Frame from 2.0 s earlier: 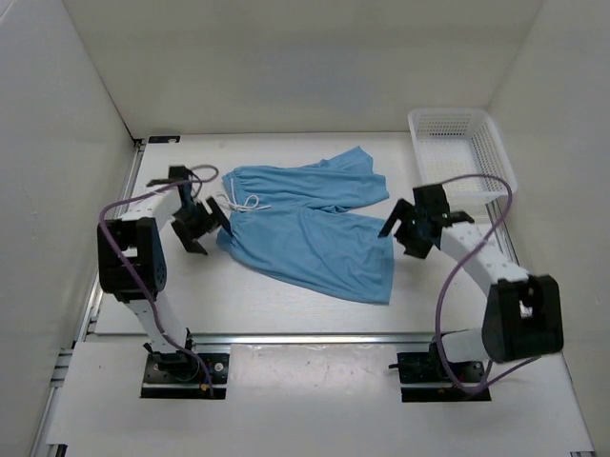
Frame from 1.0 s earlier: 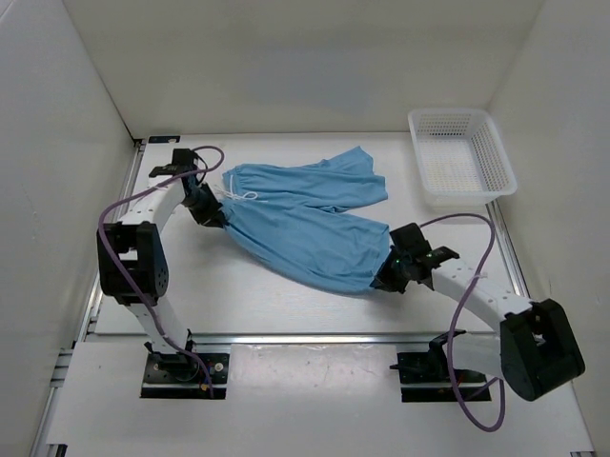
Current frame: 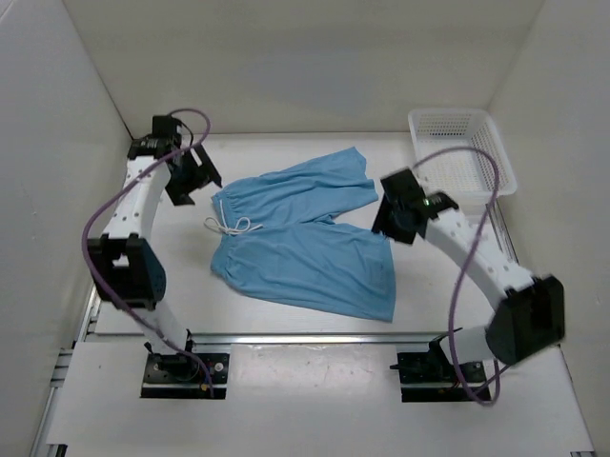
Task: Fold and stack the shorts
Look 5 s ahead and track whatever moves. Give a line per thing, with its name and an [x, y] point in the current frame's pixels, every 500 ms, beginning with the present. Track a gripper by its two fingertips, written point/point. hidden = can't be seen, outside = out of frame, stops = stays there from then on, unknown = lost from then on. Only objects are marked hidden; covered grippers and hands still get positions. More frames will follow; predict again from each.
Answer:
blue drawstring shorts: [306, 241] [306, 241] [305, 240] [302, 237] [299, 228] [297, 241] [297, 262] [297, 268] [298, 268] [299, 268] [303, 269]
robot's left gripper: [194, 202]/[219, 186] [199, 199]/[222, 185] [211, 201]/[226, 192] [224, 190]/[224, 190] [218, 164]/[219, 164] [216, 174]/[216, 174] [199, 256]/[220, 244] [204, 252]/[217, 244] [216, 261]/[217, 260] [213, 234]/[213, 234] [214, 254]/[214, 254]
robot's right gripper: [377, 231]/[395, 238] [357, 144]/[380, 154] [347, 154]/[364, 163] [352, 163]/[352, 163] [368, 139]/[368, 139] [379, 169]/[379, 169] [373, 279]/[391, 282] [366, 267]/[376, 268] [353, 279]/[358, 279] [363, 248]/[363, 248] [368, 270]/[394, 270]

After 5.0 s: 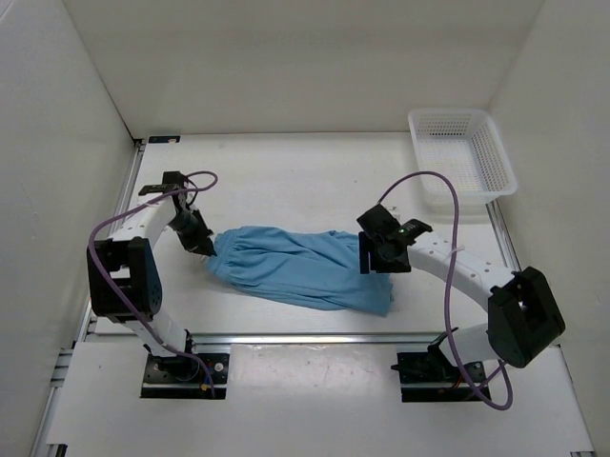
blue drawstring shorts: [303, 269] [303, 269] [301, 269] [304, 261] [306, 268] [305, 268] [305, 268] [296, 263] [275, 251] [298, 257] [314, 261]
robot's left gripper: [214, 254]/[214, 254] [215, 253]/[215, 253] [216, 252]/[216, 252] [215, 228]/[215, 228] [205, 271]/[222, 259] [200, 271]/[224, 254] [215, 271]/[230, 259] [213, 251]/[216, 249] [211, 217]/[215, 215] [282, 221]/[286, 221] [324, 236]/[340, 237]
robot's right gripper: [368, 270]/[394, 270] [366, 289]/[383, 294] [370, 296]/[370, 296] [381, 238]/[381, 238] [375, 294]/[404, 300] [369, 263]/[399, 270] [366, 263]/[396, 270] [365, 262]/[395, 269] [347, 267]/[373, 272] [354, 261]/[376, 267] [365, 269]/[388, 277]

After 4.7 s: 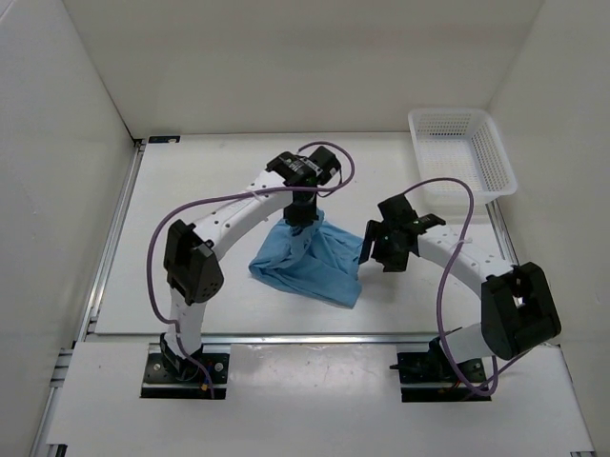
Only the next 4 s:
blue drawstring shorts: [309, 260] [317, 261] [324, 263] [324, 263] [333, 263] [345, 271] [350, 278] [328, 259] [302, 234]
robot's left gripper: [297, 226]/[301, 226] [320, 235]/[336, 235] [265, 224]/[279, 221] [265, 234]/[278, 231] [259, 236]/[271, 233] [258, 231]/[270, 228] [263, 236]/[275, 234] [262, 236]/[273, 233] [231, 240]/[257, 232]
robot's right gripper: [360, 262]/[382, 269] [368, 272]/[391, 280] [359, 253]/[386, 263] [342, 255]/[360, 259] [345, 248]/[345, 248] [374, 274]/[376, 274] [377, 285]/[405, 296] [351, 267]/[354, 268] [336, 206]/[366, 211]

